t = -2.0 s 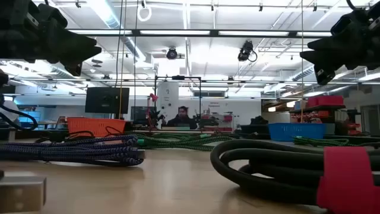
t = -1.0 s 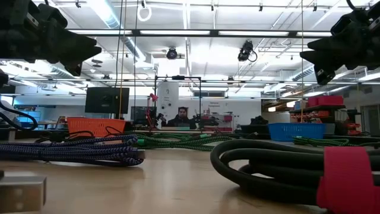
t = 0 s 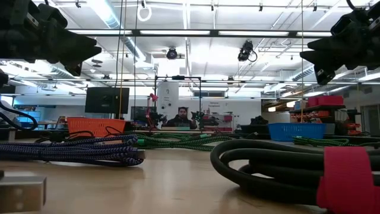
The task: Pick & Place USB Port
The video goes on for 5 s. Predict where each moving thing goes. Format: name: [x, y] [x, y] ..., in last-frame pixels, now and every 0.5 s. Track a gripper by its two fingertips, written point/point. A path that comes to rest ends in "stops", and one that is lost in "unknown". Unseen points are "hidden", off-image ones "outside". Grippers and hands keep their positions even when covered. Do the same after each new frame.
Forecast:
green braided cable: [322, 142] [322, 142] [322, 142] [322, 142] [322, 142] [321, 142] [317, 141] [310, 118] [306, 110] [304, 109] [302, 110]
robot's left gripper: [100, 51]/[95, 44] [100, 51]/[96, 44] [101, 46]/[97, 39] [102, 42]/[97, 35] [102, 43]/[98, 36] [102, 43]/[98, 35] [102, 43]/[98, 35] [102, 43]/[98, 36] [102, 44]/[98, 37] stops
robot's right gripper: [308, 48]/[301, 56] [304, 48]/[299, 56] [293, 50]/[293, 56] [300, 105]/[303, 108] [313, 135]/[318, 138] [309, 135]/[316, 141] [312, 147]/[317, 149] [299, 123]/[299, 124] [309, 92]/[310, 92] [306, 108]/[306, 108] [301, 112]/[301, 112]

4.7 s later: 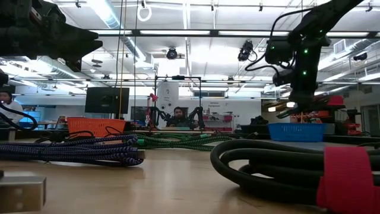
robot's right gripper: [301, 111]/[301, 110] [298, 113]/[298, 113] [302, 114]/[302, 113] [298, 116]/[298, 116] [299, 117]/[300, 113] [297, 118]/[298, 112] [289, 122]/[291, 118] [246, 107]/[249, 111] [228, 122]/[231, 125] [224, 131]/[229, 132] [227, 141]/[232, 141]

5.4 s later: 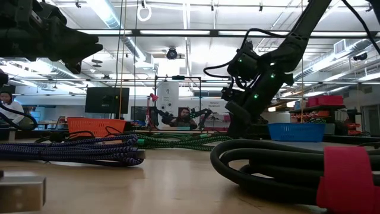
thin black USB cable: [237, 137] [203, 83] [184, 33] [190, 7] [191, 2] [190, 2] [189, 3] [187, 6] [184, 10] [145, 55] [110, 89]
robot's left gripper: [102, 48]/[98, 41] [101, 26]/[97, 18] outside outside outside outside outside outside outside [136, 60]/[136, 60] [110, 82]/[110, 82]
robot's right gripper: [228, 145]/[228, 145] [188, 80]/[189, 81] [164, 12]/[164, 13] outside outside outside outside outside outside/[184, 7] [187, 8]/[189, 19] [186, 21]/[188, 33]

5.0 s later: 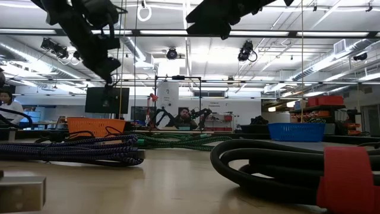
thin black USB cable: [110, 89] [85, 116] hidden hidden hidden hidden hidden hidden hidden hidden hidden
thin black USB cable: [118, 133] [118, 133] [118, 133] [118, 133] [118, 133] [118, 133] [118, 133] [118, 133] [119, 134] [120, 134] [119, 112]
robot's left gripper: [110, 82]/[110, 82] [93, 98]/[94, 99] [93, 101]/[94, 103] [92, 98]/[96, 102] [100, 95]/[105, 99] [121, 105]/[124, 102] [123, 117]/[124, 117] [120, 132]/[122, 134] [120, 131]/[122, 134] [121, 141]/[122, 143] [121, 110]/[121, 110]

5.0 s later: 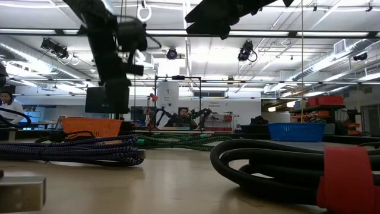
thin black USB cable: [119, 112] [95, 99] [96, 101] [95, 101] [94, 103] [89, 109] [85, 115] stops
black bundled cable: [65, 138] [65, 138] [65, 138] [65, 138] [65, 138] [65, 138] [65, 138] [65, 138] [65, 138] [67, 137] [73, 132]
robot's left gripper: [121, 110]/[121, 110] [91, 93]/[91, 94] [95, 94]/[95, 95] [93, 94]/[93, 95] [92, 93]/[95, 96] [102, 97]/[105, 97] [99, 89]/[98, 87] [76, 87]/[65, 87] [74, 115]/[57, 118] [68, 134]/[50, 143] [56, 143]/[54, 144]

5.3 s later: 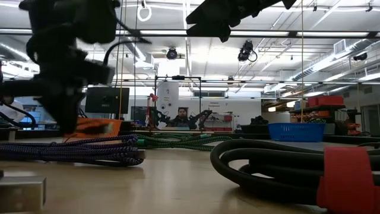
black bundled cable: [77, 129] [106, 94] [127, 67] [123, 73] [118, 78] [110, 90] [101, 103] [93, 113] [89, 116] [87, 117] [85, 118]
robot's left gripper: [69, 130]/[67, 131] [110, 83]/[109, 84] [132, 68]/[132, 69] [120, 80]/[120, 80] [116, 83]/[116, 83] [100, 90]/[101, 91] [100, 101]/[101, 102] [90, 111]/[90, 112] [90, 107]/[91, 116] [115, 105]/[116, 114] [169, 114]/[174, 117]

